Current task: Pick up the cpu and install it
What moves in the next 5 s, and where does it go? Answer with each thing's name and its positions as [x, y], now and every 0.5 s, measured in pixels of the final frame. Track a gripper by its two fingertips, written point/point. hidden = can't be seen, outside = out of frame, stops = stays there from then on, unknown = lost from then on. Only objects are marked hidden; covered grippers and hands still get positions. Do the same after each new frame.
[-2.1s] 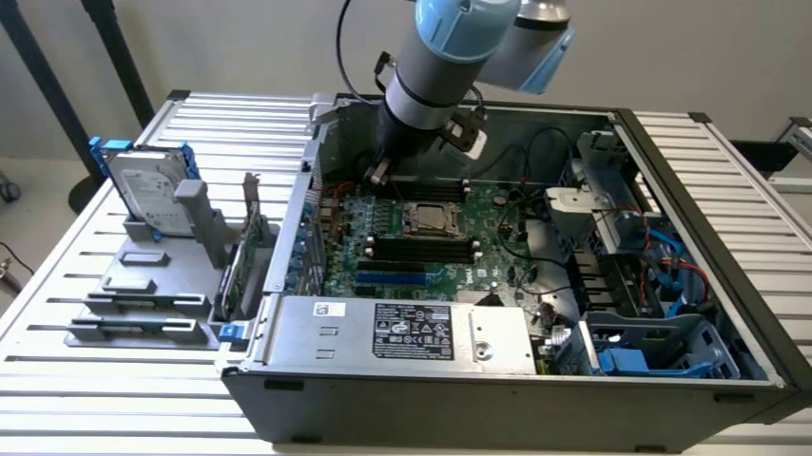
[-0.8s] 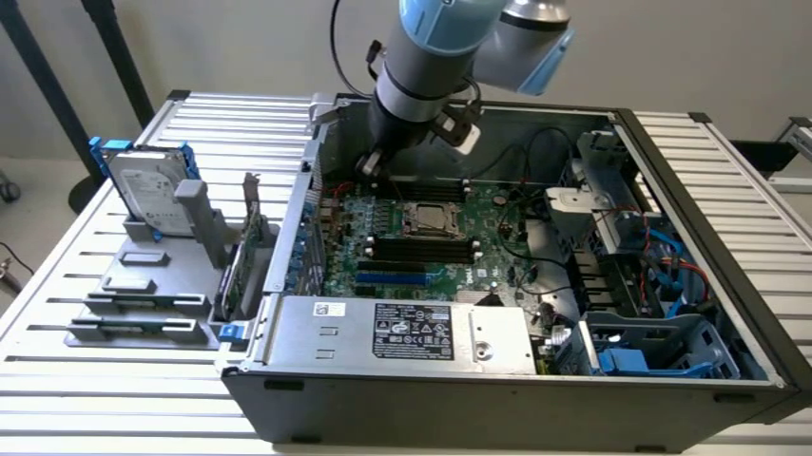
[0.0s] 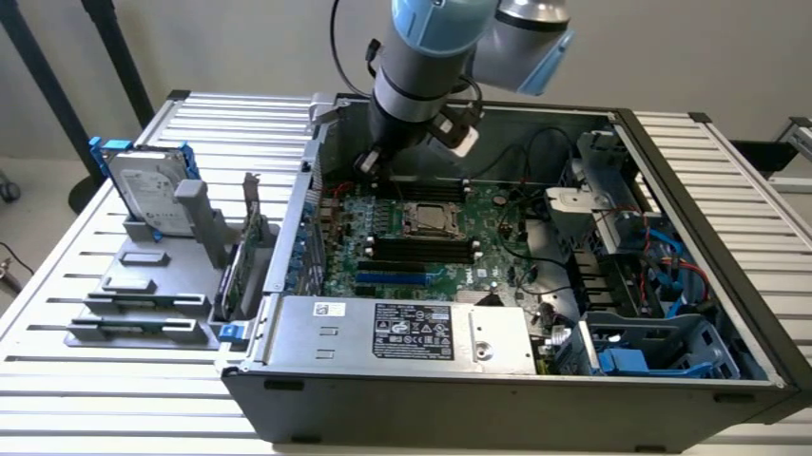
thin metal CPU socket lever: [398, 187] [399, 187] [400, 187] [401, 186] [402, 186] [403, 186] [403, 186] [406, 186] [410, 186] [414, 187] [420, 187]
gripper: [381, 168]/[381, 168] [383, 168]/[383, 167] [385, 166]/[385, 166] [387, 166]/[387, 166] [389, 169]/[390, 168] [392, 170]/[393, 169] [395, 170]/[396, 170] [399, 170]/[399, 170] [402, 170]/[402, 170] stops

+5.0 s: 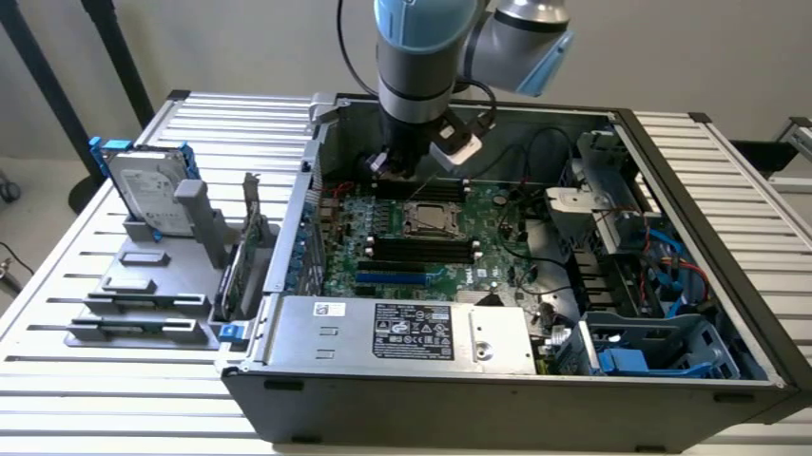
gripper: [406, 174]/[406, 174] [406, 179]/[406, 179] [406, 184]/[406, 184] [406, 187]/[406, 187] [407, 187]/[407, 187] [408, 188]/[409, 188] [410, 190]/[410, 189] stops

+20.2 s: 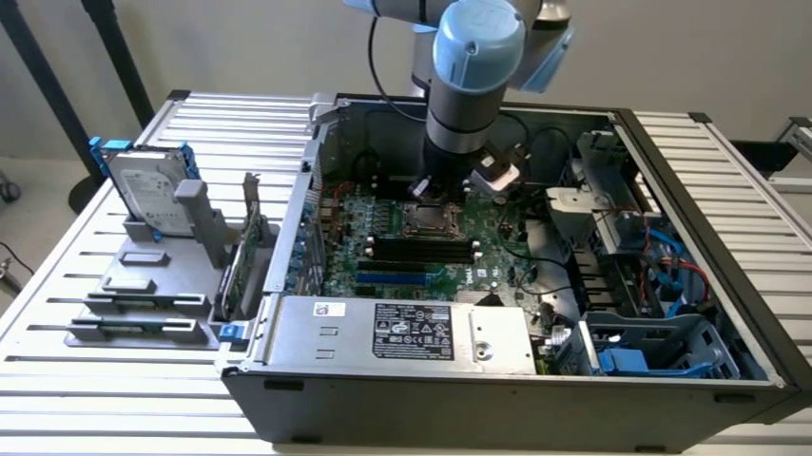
gripper: [441, 200]/[441, 200] [442, 200]/[442, 200] [442, 199]/[442, 199] [443, 196]/[443, 196] [441, 196]/[441, 196] [434, 199]/[434, 199] [430, 202]/[431, 202] [429, 204]/[430, 203] [428, 206]/[428, 206] [424, 209]/[425, 209] [416, 210]/[416, 210]

